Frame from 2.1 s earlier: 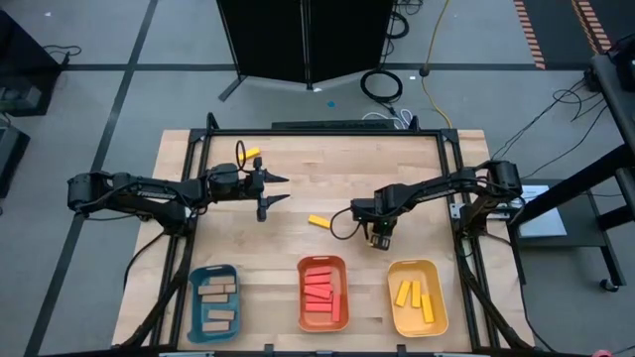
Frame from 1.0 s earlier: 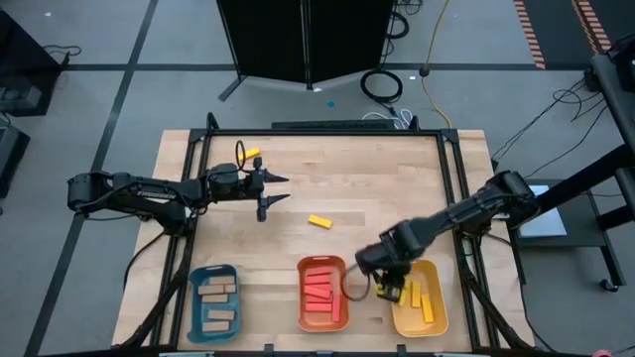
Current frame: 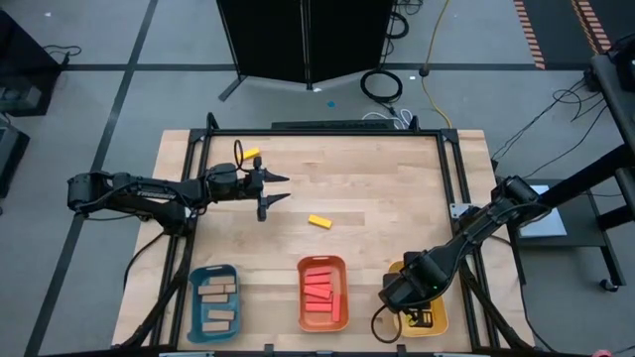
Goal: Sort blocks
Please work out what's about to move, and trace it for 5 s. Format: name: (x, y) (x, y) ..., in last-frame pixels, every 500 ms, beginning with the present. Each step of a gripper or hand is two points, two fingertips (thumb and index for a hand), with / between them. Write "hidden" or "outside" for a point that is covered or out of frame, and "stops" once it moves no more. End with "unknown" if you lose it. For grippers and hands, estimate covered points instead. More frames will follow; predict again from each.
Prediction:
yellow block: (319, 221) (319, 221) (319, 221) (319, 221) hidden hidden hidden hidden hidden hidden (416, 296)
robot's right gripper: (417, 302)/(416, 295) (418, 304)/(417, 291) (390, 296)/(389, 280) (337, 234)/(340, 220) (312, 226)/(314, 214) (314, 227)/(318, 216) (317, 228)/(318, 224) (321, 222)/(323, 216) (364, 247)/(367, 241) (409, 286)/(413, 280) (414, 286)/(420, 281)

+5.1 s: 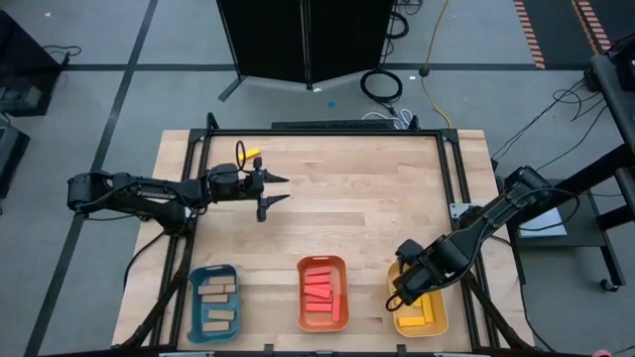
robot's left gripper: (289, 181)/(290, 195) (289, 181)/(290, 195) (273, 167)/(279, 179) (249, 155)/(256, 164) (243, 153)/(249, 162) (240, 151)/(246, 160) (236, 153)/(240, 163) (239, 148)/(242, 158) (276, 138)/(278, 148) (263, 180)/(264, 190) (253, 168)/(255, 179)
robot's right gripper: (417, 284)/(423, 279) (416, 285)/(427, 275) (394, 260)/(402, 249) (382, 240)/(388, 227) (391, 241)/(395, 228) (390, 245)/(393, 232) (389, 245)/(392, 232) (389, 246)/(392, 233) (387, 246)/(389, 233) (382, 245)/(384, 232) (379, 241)/(381, 228)

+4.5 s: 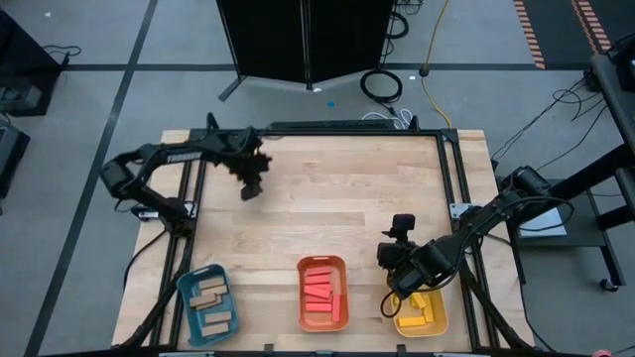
yellow block: hidden hidden (248, 147) hidden hidden hidden hidden hidden hidden hidden (264, 207)
blue bin of wooden blocks: (208, 305) (208, 300) (207, 294) stops
robot's left gripper: (263, 180)/(264, 190) (253, 168)/(255, 179) (252, 144)/(255, 155) (258, 153)/(263, 162) (256, 144)/(256, 144) (249, 146)/(249, 146) (258, 180)/(258, 180) (269, 201)/(269, 201) (268, 204)/(266, 212) (265, 198)/(263, 210) (259, 204)/(258, 213)

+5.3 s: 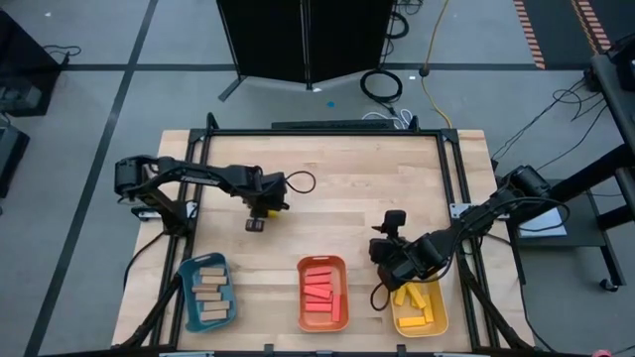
yellow block: (269, 212) (317, 236) (353, 253) (388, 270) (408, 279) (406, 275) stops
robot's left gripper: (265, 209)/(265, 213) (319, 233)/(317, 237) (365, 246)/(363, 251) (411, 268)/(410, 273) (412, 278)/(411, 284) (414, 271)/(408, 289) (394, 241)/(388, 258) (329, 199)/(329, 215) (282, 210)/(283, 226) (253, 199)/(253, 214) (244, 188)/(245, 203)
robot's right gripper: (371, 240)/(373, 227) (376, 226)/(381, 212) (393, 200)/(400, 187) (396, 194)/(403, 181) (396, 194)/(403, 181) (396, 194)/(403, 181) (398, 195)/(404, 180) (408, 191)/(413, 176) (399, 236)/(400, 222) (395, 231)/(396, 218) (410, 227)/(407, 214)

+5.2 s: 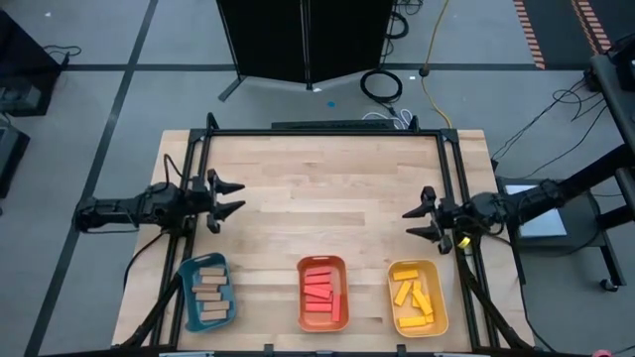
human hand: outside outside outside outside outside outside outside (608, 334)/(617, 307) (624, 317)/(630, 292) outside outside

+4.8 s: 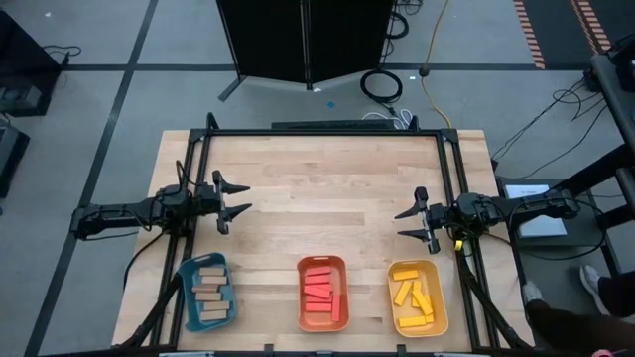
human hand: outside outside outside outside outside (602, 345)/(615, 340) (592, 335)/(604, 327) stops

